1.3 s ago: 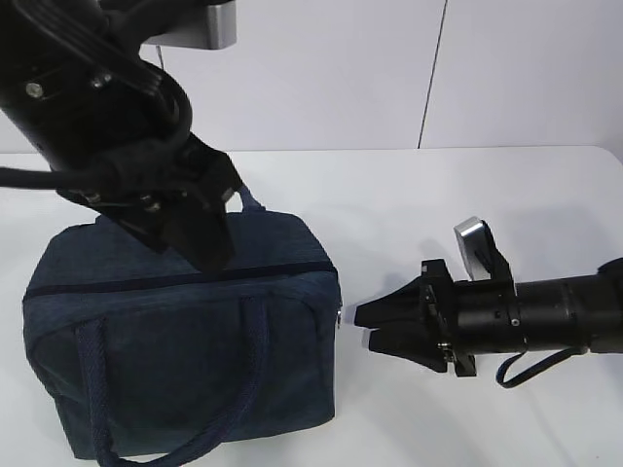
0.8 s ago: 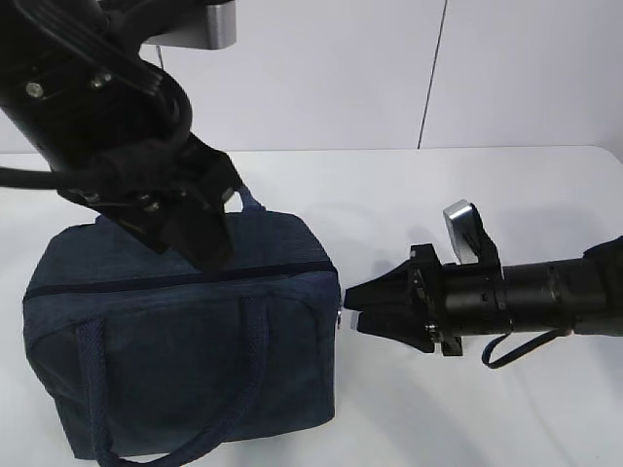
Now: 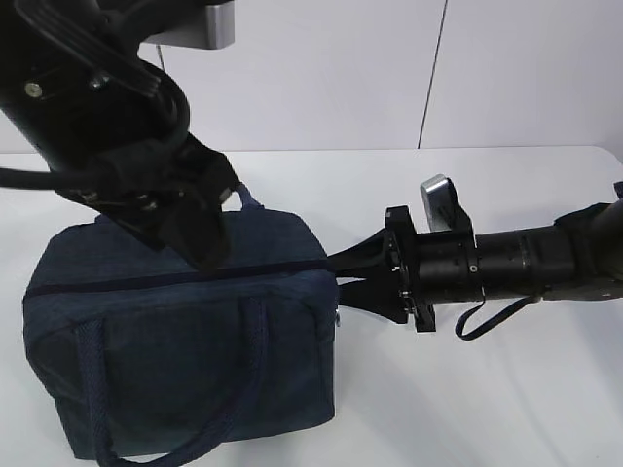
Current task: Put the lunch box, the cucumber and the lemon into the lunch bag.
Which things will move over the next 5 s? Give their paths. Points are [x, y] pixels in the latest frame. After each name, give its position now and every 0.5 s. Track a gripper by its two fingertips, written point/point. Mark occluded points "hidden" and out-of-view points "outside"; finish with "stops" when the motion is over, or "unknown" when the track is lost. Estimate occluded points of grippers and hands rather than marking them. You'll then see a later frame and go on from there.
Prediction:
robot's left gripper: [175, 244]/[217, 261] [175, 244]/[217, 261] [191, 255]/[234, 268] [195, 257]/[238, 270] [194, 256]/[236, 269] [198, 259]/[240, 271] [199, 260]/[241, 271] [200, 260]/[242, 271] [199, 260]/[242, 271] [166, 233]/[209, 241] [103, 258]/[144, 267]
robot's right gripper: [323, 270]/[333, 294] [324, 302]/[336, 327] [326, 306]/[340, 331] [329, 307]/[344, 332] [338, 330]/[355, 352] [343, 321]/[359, 335] [344, 314]/[360, 328] [350, 323]/[367, 336] [376, 342]/[396, 350] [471, 343]/[498, 339] [590, 321]/outside

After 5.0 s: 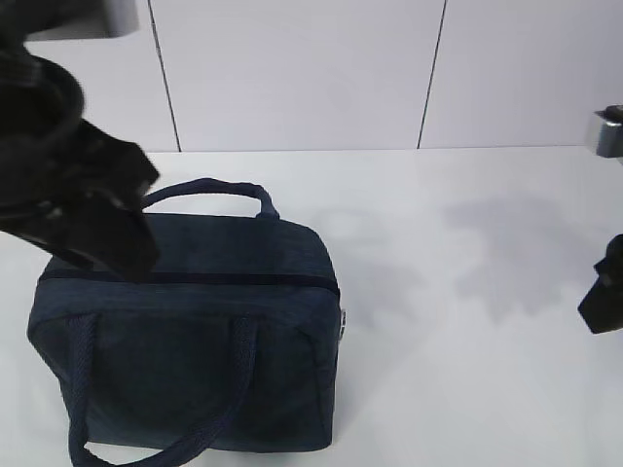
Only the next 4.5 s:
robot's left gripper: [103, 258]/[144, 267] outside outside stops
robot's right gripper: [590, 321]/outside outside outside stops

